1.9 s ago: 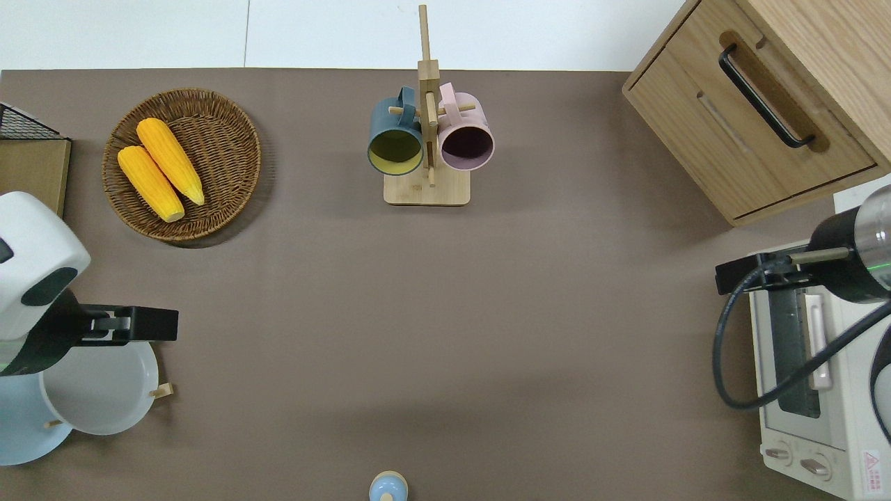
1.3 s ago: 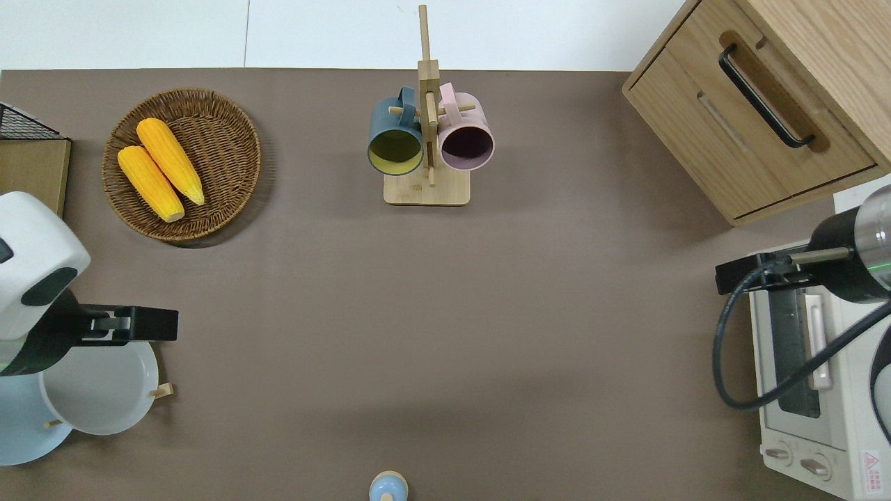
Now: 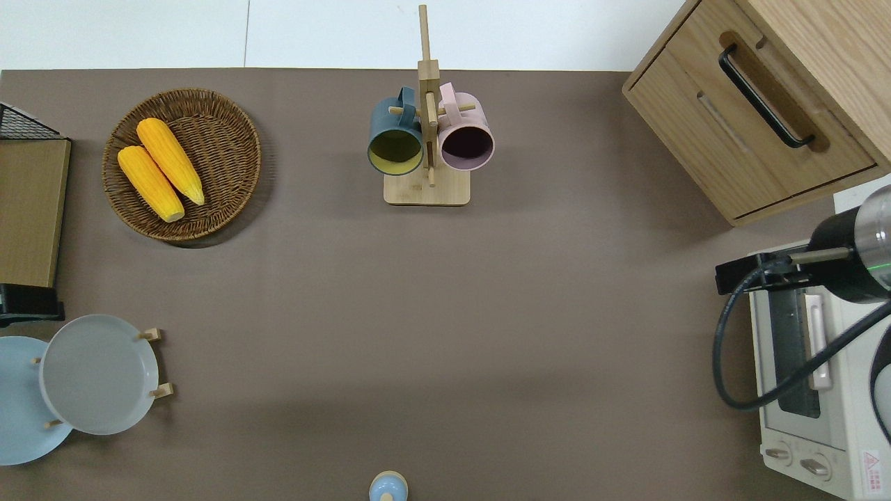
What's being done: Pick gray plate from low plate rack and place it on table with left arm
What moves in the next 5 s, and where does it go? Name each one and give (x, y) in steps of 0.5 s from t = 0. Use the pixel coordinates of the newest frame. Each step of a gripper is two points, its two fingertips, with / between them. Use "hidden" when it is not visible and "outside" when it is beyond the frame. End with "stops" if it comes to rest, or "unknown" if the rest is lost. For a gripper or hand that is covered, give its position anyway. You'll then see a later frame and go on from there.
gray plate: (99, 374) (99, 374) (99, 374) (99, 374) (99, 374) (101, 373) (96, 376) (85, 379) (74, 378) (107, 375) (159, 375)
robot's left gripper: (68, 324)/outside (64, 350)/outside (74, 361)/(2, 372) (95, 369)/(28, 379) (86, 373)/(49, 378) (72, 373)/(62, 374) (68, 375)/(58, 376) (46, 376)/(36, 378) (35, 374)/(25, 375) (76, 368)/(67, 370) (122, 370)/(116, 371)

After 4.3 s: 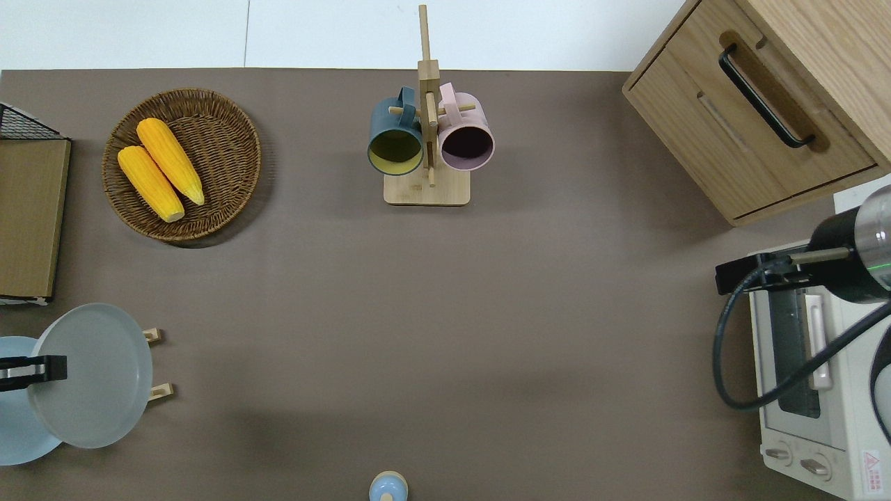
gray plate: (89, 376) (141, 375) (192, 378) (221, 380) (240, 381) (246, 383) (255, 379) (264, 374) (270, 370) stops
robot's left gripper: (60, 371)/(51, 372) (106, 369)/(99, 371) (159, 370)/(153, 370) (194, 368)/(189, 368) (213, 368)/(209, 368) (228, 368)/(224, 367) (235, 365)/(231, 364) (237, 362)/(228, 359) (230, 356)/(192, 345) (197, 329)/(149, 320) (139, 300)/(78, 294)

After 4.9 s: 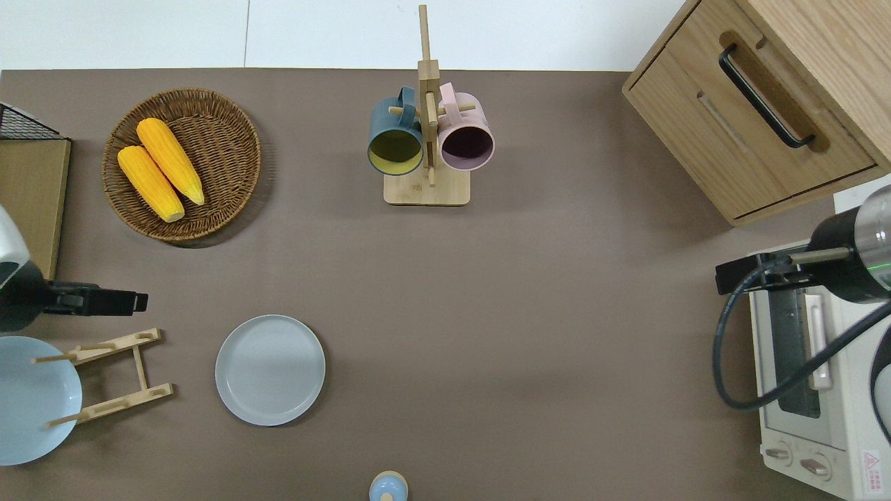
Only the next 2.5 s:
robot's left gripper: (146, 304)/(87, 298) (101, 293)/(32, 289) (98, 298)/(19, 299) (130, 304)/(51, 300) (163, 291)/(90, 286) (168, 289)/(96, 284)

